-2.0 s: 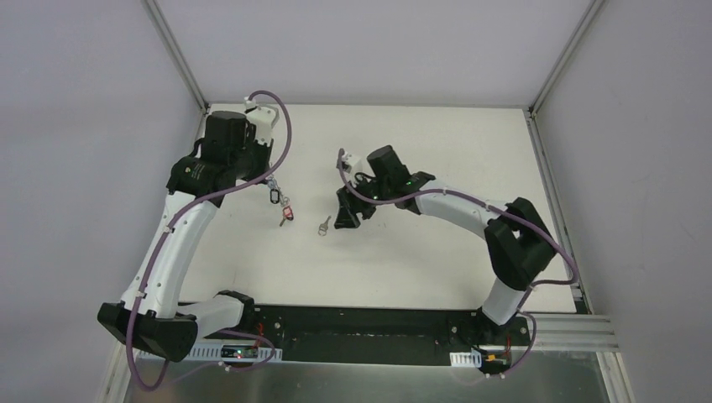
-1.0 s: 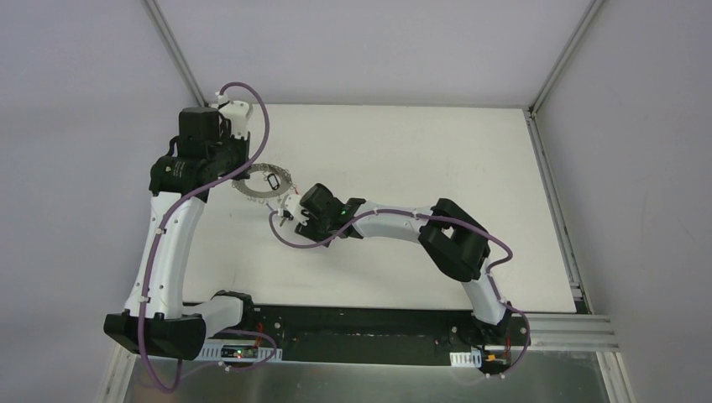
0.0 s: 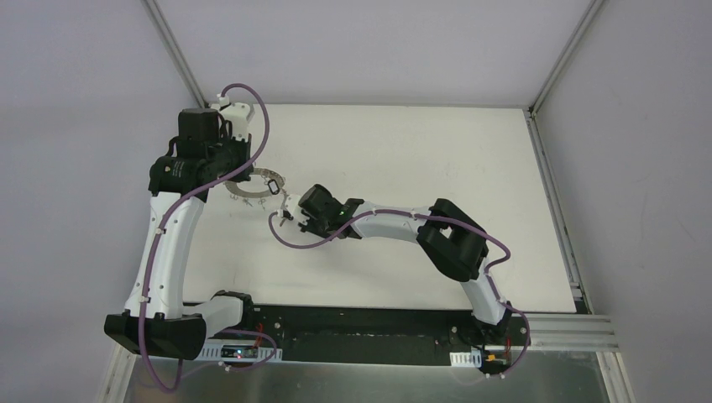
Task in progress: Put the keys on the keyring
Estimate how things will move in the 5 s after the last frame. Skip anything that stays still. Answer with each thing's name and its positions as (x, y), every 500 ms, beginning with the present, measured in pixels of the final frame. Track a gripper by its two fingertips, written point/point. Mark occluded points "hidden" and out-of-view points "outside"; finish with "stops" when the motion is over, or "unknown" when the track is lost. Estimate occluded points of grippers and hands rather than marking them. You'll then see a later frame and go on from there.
large metal keyring with tagged keys: (255, 185) (263, 187) (260, 189) (265, 190) (267, 195) stops
robot's left gripper: (251, 167)/(252, 167) (252, 167)/(253, 168) (253, 169)/(254, 170) (254, 170)/(255, 170) (254, 170)/(255, 170) (254, 170)/(255, 170) (259, 171)/(260, 171) stops

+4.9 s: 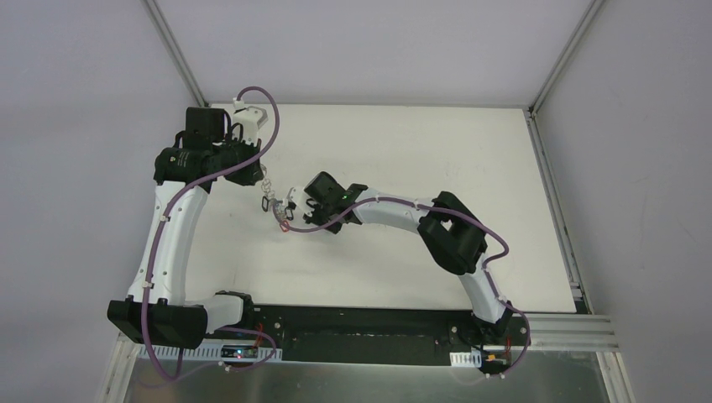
large metal keyring with tagged keys: (271, 197) (271, 196) (275, 197) (275, 197) (275, 197) (279, 199) (297, 203) (340, 216) (353, 210) stops
small silver key: hidden hidden hidden (330, 225) (330, 225) (333, 224) (346, 212) (365, 206) (370, 194) (363, 194) (360, 196)
robot's left gripper: (262, 174)/(263, 175) (262, 174)/(263, 175) (264, 175)/(265, 175) (264, 175)/(265, 175) (264, 175)/(265, 175) (268, 175)/(269, 176) (289, 181)/(290, 182) (332, 194)/(332, 195) (349, 191)/(349, 192) stops
robot's right gripper: (327, 228)/(328, 226) (329, 225)/(329, 224) (331, 226)/(331, 225) (334, 228)/(334, 227) (334, 228)/(334, 228) (337, 230)/(337, 230) (344, 208)/(344, 208) (368, 204)/(368, 204) (370, 190)/(370, 190) (364, 187)/(364, 187) (361, 188)/(361, 188)

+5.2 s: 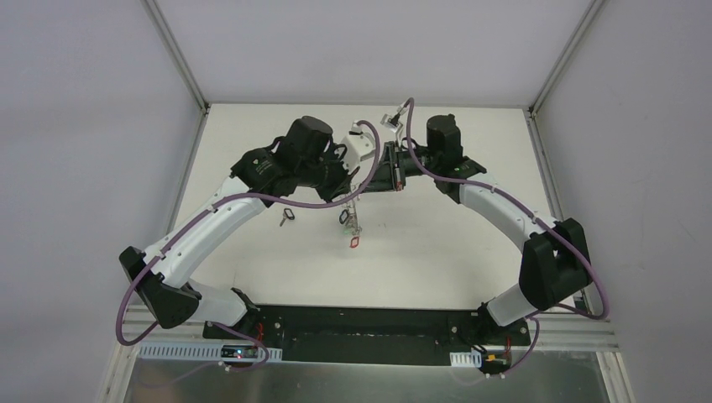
large metal keyring with tagged keys: (352, 215) (350, 214) (347, 215) (348, 215) (352, 215) (356, 212) (351, 218) (358, 222) (366, 224) stops
small silver key: (358, 197) hidden hidden hidden hidden hidden (360, 205) (366, 205) (371, 208) stops
robot's left gripper: (349, 188)/(350, 189) (350, 189)/(351, 190) (350, 189)/(350, 190) (350, 189)/(350, 190) (350, 190)/(350, 191) (350, 193)/(350, 194) (351, 194)/(351, 196) (357, 204)/(358, 205) (365, 198)/(366, 199) stops
robot's right gripper: (359, 189)/(359, 189) (356, 192)/(356, 192) (356, 192)/(356, 192) (359, 190)/(359, 190) (357, 190)/(357, 190) (354, 196)/(354, 196) (355, 200)/(354, 199) (373, 199)/(371, 191) (374, 208)/(372, 200) (369, 205)/(368, 203) (369, 203)/(369, 203)

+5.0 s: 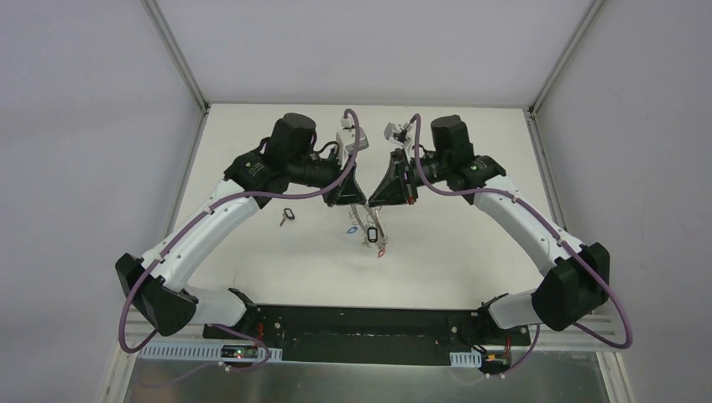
large metal keyring with tagged keys: (368, 224) (367, 216) (367, 219) (369, 218) (372, 214) (376, 211) stops
small silver key: (374, 210) (376, 204) (378, 205) (379, 202) (381, 198) (383, 195) (383, 194) (383, 193) (384, 194) (383, 198) (380, 201)
robot's left gripper: (367, 198)/(367, 199) (366, 189)/(368, 195) (370, 186)/(373, 195) (372, 188)/(373, 192) (374, 190)/(375, 191) stops
robot's right gripper: (369, 203)/(369, 203) (370, 194)/(370, 194) (372, 194)/(372, 194) (372, 191)/(372, 191) (373, 191)/(373, 191) (380, 185)/(380, 182) (386, 182)/(386, 179) (387, 187)/(387, 180) (386, 189)/(385, 183) (382, 190)/(382, 190) (379, 196)/(379, 195)

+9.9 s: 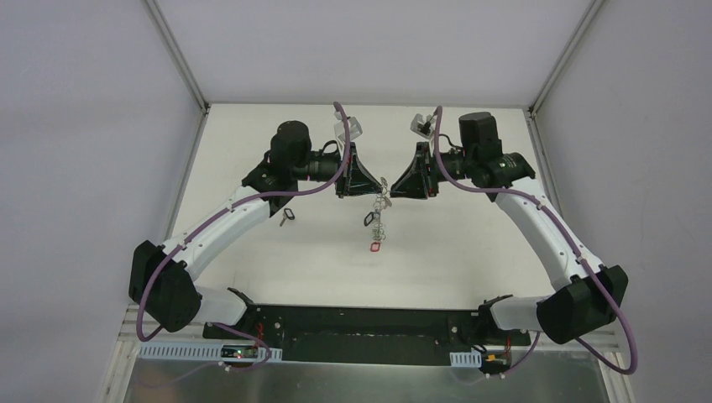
robot's left gripper: (383, 187)/(383, 187) (384, 186)/(384, 186) (385, 185)/(385, 186) (386, 183)/(386, 184) (386, 184)/(386, 185) (386, 185)/(386, 185) (386, 184)/(386, 185) (382, 186)/(384, 191) (376, 182)/(379, 199) stops

